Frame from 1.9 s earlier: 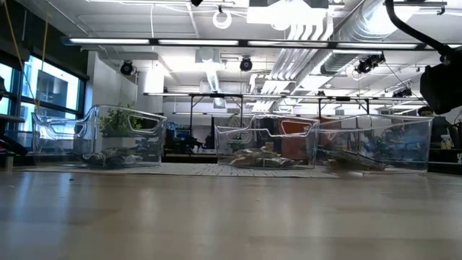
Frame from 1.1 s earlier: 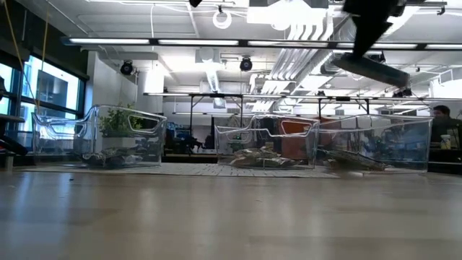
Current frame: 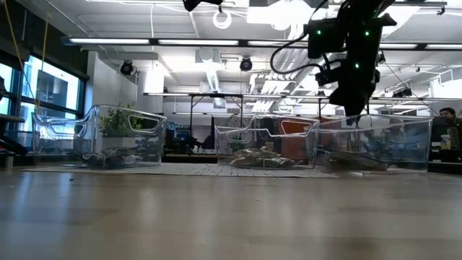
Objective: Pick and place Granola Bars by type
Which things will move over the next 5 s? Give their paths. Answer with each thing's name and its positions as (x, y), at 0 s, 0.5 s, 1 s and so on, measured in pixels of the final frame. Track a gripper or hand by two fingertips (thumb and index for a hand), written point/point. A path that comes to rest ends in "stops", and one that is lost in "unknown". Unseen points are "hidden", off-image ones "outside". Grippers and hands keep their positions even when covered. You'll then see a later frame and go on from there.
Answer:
red and green granola bar: hidden hidden hidden hidden hidden hidden hidden (416, 43) (384, 30) (358, 47) (350, 61)
robot's left gripper: (220, 2)/outside (220, 3)/outside (218, 4)/outside (217, 5)/outside (215, 6)/outside (215, 5)/outside outside outside (205, 8)/(203, 2) (197, 15)/(195, 9) (192, 18)/(190, 12)
robot's right gripper: (352, 126)/(354, 123) (326, 75)/(328, 73) outside/(309, 5) outside/(392, 27) outside outside outside outside (383, 37)/(381, 36) (360, 49)/(359, 47) (358, 64)/(359, 62)

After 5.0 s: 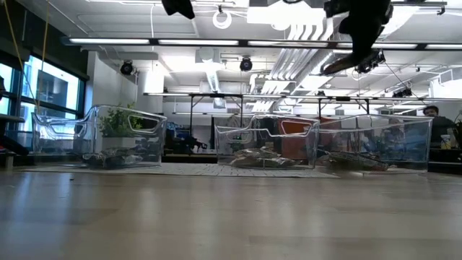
red and green granola bar: (350, 61) (347, 88) (345, 114) (352, 146) (356, 156) stops
robot's left gripper: (192, 18)/(190, 12) (187, 20)/(185, 15) (186, 21)/(184, 15) (185, 21)/(183, 15) (175, 25)/(173, 19) (142, 11)/(141, 7) (140, 18)/(138, 12) (122, 33)/(118, 28) (122, 47)/(116, 43) (121, 51)/(115, 48) (118, 60)/(111, 56)
robot's right gripper: (358, 64)/(359, 62) (356, 83)/(358, 83) (353, 116)/(356, 115) (356, 124)/(361, 121) (346, 93)/(353, 90) (346, 5)/(347, 14) outside/(366, 1) (394, 1)/(379, 14) (395, 10)/(379, 22) (385, 16)/(372, 27) (385, 17)/(372, 27)

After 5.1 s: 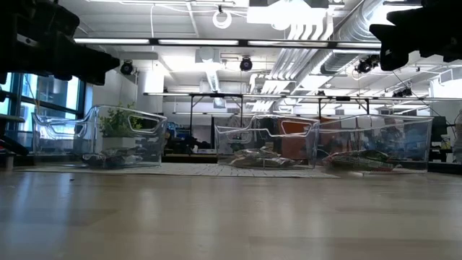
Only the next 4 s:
human hand: outside outside outside outside outside outside outside (179, 148)/(180, 155) (166, 148)/(167, 155)
robot's left gripper: (118, 64)/(111, 61) (115, 76)/(109, 72) stops

